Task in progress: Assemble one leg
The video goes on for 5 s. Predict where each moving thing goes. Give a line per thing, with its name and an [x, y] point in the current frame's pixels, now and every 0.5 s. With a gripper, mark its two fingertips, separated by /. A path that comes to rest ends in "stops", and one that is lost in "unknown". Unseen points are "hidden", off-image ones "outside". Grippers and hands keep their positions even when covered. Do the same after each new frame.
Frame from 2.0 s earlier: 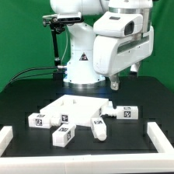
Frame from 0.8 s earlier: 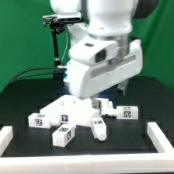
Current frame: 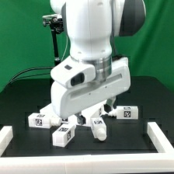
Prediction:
white table leg with tags: [99, 129] [99, 129] [97, 128] [84, 104] [67, 94] [50, 96] [37, 98] [30, 103] [24, 107] [22, 111] [22, 114]
gripper: [84, 123]/[105, 113] [86, 139]/[107, 129] [91, 137]/[103, 132] [86, 113]/[95, 108] [66, 107]/[76, 102] [58, 105]/[68, 101] [33, 107]/[43, 102] [26, 107]/[36, 103] [16, 112]/[26, 108] [16, 117]/[26, 114] [18, 121]/[28, 118]

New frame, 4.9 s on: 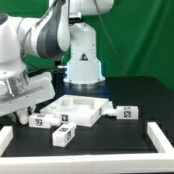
gripper: [18, 121]/[28, 118] [13, 123]/[33, 116] [11, 114]/[33, 107] [21, 106]/[45, 101] [23, 102]/[46, 100] [34, 99]/[54, 100] [37, 98]/[56, 100] [47, 102]/[64, 106] [39, 103]/[57, 106] [40, 104]/[57, 108] [40, 106]/[57, 109]

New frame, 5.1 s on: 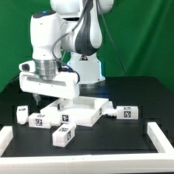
white square tabletop: [75, 110] [71, 110] [72, 110] [80, 85] [81, 92] [86, 97] [91, 101] [109, 120] [112, 126] [121, 137] [122, 140]
gripper: [41, 106]/[58, 109] [46, 107]/[53, 108] [50, 107]/[51, 107] [57, 86]/[58, 86] [57, 91]/[58, 91] [60, 101]/[62, 101] [61, 104]/[63, 104] [76, 123]/[78, 123] [76, 124]/[78, 124] [85, 140]/[87, 140] [85, 144]/[87, 144]

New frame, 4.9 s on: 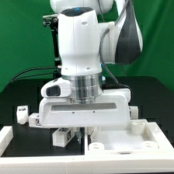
gripper: [85, 144]/[87, 144] [85, 146]/[87, 146] [78, 146]/[94, 145] [85, 118]/[112, 117] [89, 116]/[116, 115] [110, 104]/[135, 103] [110, 104]/[135, 104] [118, 102]/[142, 98] [120, 102]/[143, 98] [126, 106]/[142, 101] [126, 107]/[141, 102]

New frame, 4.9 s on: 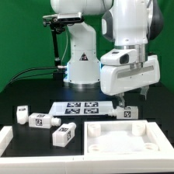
white table leg with tags: [124, 113] [124, 113] [123, 113] [124, 112] [125, 111] [126, 111] [126, 111] [126, 111] [126, 111] [125, 110] [124, 106]
gripper: [125, 106]/[141, 101] [126, 114]/[138, 107] [124, 116]/[133, 111] [128, 114]/[134, 111] [122, 115]/[130, 113] [121, 115]/[133, 112] [122, 115]/[142, 110] [122, 114]/[142, 108] [117, 113]/[137, 108] [118, 118]/[137, 113] [124, 116]/[133, 113]

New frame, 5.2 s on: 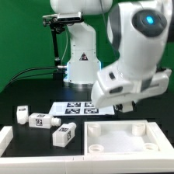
white table leg with tags: [124, 104] [118, 89] [124, 91] [131, 92] [137, 93] [144, 94] [142, 115] [147, 124] [153, 126] [151, 131] [152, 131]
gripper: [121, 107]/[130, 105] [115, 89]/[126, 87] [121, 89]/[132, 86] [99, 90]/[112, 90] [131, 85]/[145, 83] [137, 86]/[152, 83] [134, 106]/[148, 103] [138, 116]/[152, 113] [146, 117]/[160, 114] [143, 123]/[157, 121] [145, 122]/[159, 120]

